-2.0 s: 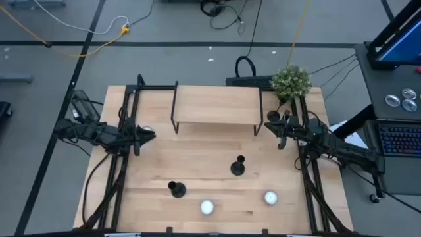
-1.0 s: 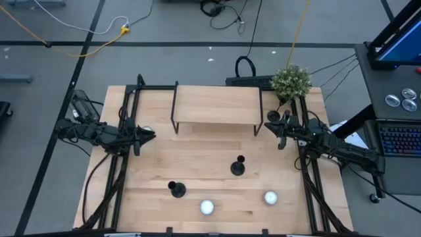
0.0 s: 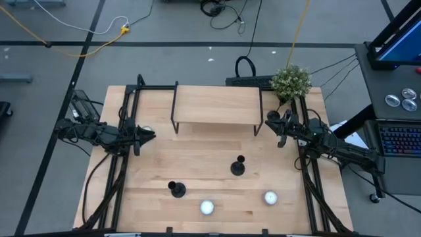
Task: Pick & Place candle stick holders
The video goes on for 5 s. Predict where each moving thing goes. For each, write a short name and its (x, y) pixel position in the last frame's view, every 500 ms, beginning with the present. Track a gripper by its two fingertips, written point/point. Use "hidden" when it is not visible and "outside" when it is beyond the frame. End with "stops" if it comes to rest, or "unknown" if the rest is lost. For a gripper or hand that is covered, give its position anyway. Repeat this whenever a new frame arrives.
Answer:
robot's left gripper: (155, 133)/(156, 136) (153, 121)/(154, 123) (153, 112)/(155, 113) (136, 126)/(139, 127) (136, 126)/(140, 128) (139, 128)/(143, 129) (139, 126)/(143, 127) (136, 125)/(147, 128) (139, 126)/(151, 130) (137, 133)/(149, 137) (138, 133)/(149, 136)

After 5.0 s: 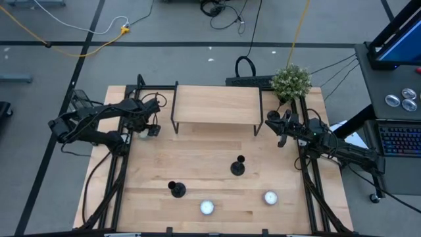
white candle in green tin: (145, 133) (145, 133) (145, 133) (145, 133) (143, 129) (140, 120) (150, 104) (170, 93) (182, 88) (186, 87) (185, 91)
robot's left gripper: (138, 133)/(149, 136) (138, 135)/(150, 138) (138, 136)/(149, 138) (138, 135)/(150, 137) (137, 130)/(149, 132) (131, 119)/(144, 122) (144, 101)/(157, 103) (168, 91)/(180, 96) (181, 85)/(191, 92) (180, 85)/(191, 92) (179, 90)/(190, 97)

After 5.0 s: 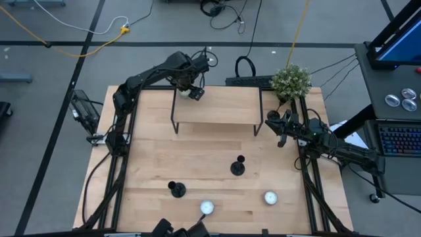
robot's left gripper: (179, 91)/(190, 98) (180, 92)/(191, 98) (179, 91)/(190, 99) (178, 91)/(190, 99) (176, 87)/(188, 95) (171, 69)/(184, 75) (154, 69)/(165, 79) (155, 89)/(163, 102) (161, 111)/(165, 125) (159, 123)/(159, 137) (155, 127)/(155, 139)

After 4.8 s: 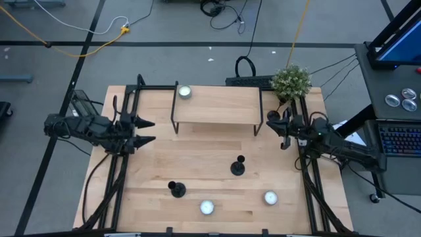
robot's right gripper: (269, 122)/(269, 122) (268, 133)/(268, 133) (264, 146)/(264, 146) (265, 168)/(265, 168) (286, 184)/(286, 184) (285, 187)/(285, 187) (292, 190)/(292, 190) (290, 192)/(291, 191) (287, 194)/(293, 189) (282, 192)/(291, 185) (281, 192)/(290, 185)

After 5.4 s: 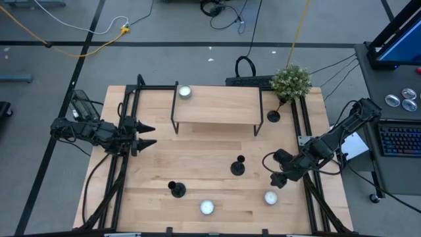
robot's right gripper: (272, 185)/(281, 178) (270, 192)/(278, 183) (267, 200)/(274, 189) (269, 202)/(273, 189) (271, 203)/(273, 188) (270, 202)/(272, 187) (270, 202)/(272, 188) (270, 203)/(272, 189) (273, 194)/(276, 181) (271, 198)/(274, 184) (272, 198)/(273, 184)

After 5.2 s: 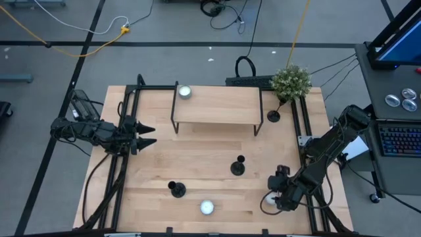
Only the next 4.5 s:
robot's right gripper: (273, 199)/(274, 185) (276, 201)/(276, 187) (275, 198)/(276, 183) (275, 195)/(277, 183) (275, 194)/(276, 186) (276, 195)/(277, 188) (275, 193)/(276, 188) (274, 190)/(275, 185) stops

